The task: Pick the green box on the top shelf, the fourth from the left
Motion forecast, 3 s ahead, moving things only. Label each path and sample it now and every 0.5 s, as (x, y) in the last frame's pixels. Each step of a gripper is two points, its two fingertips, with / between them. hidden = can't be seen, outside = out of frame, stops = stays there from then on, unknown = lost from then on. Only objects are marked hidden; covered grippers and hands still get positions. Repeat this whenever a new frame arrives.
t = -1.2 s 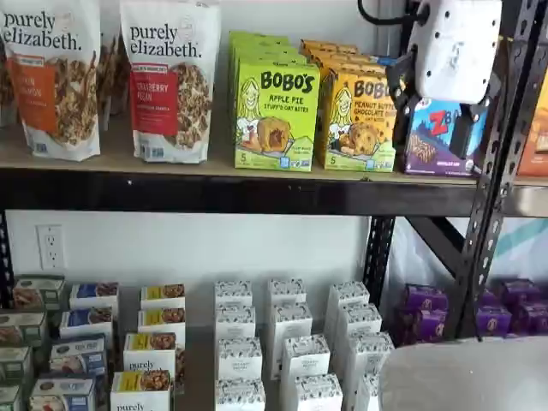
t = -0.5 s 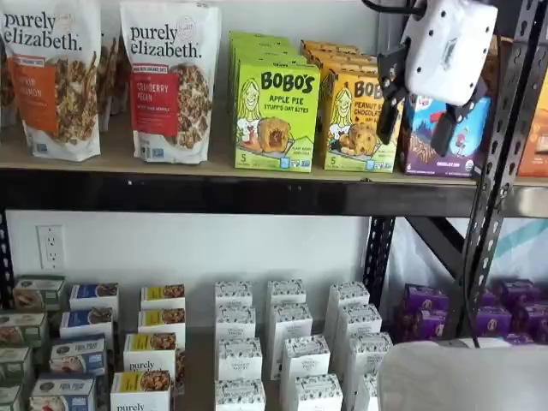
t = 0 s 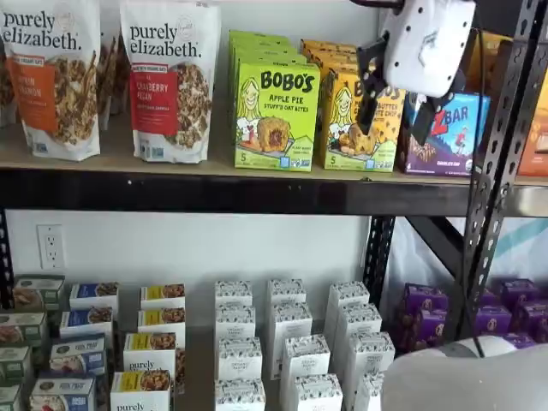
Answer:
white gripper with black fingers: (365, 134)/(420, 144) (339, 120)/(393, 132) (322, 110)/(375, 120) (308, 101)/(360, 109) (295, 93)/(347, 100) (289, 90)/(341, 94) (286, 89)/(338, 91)

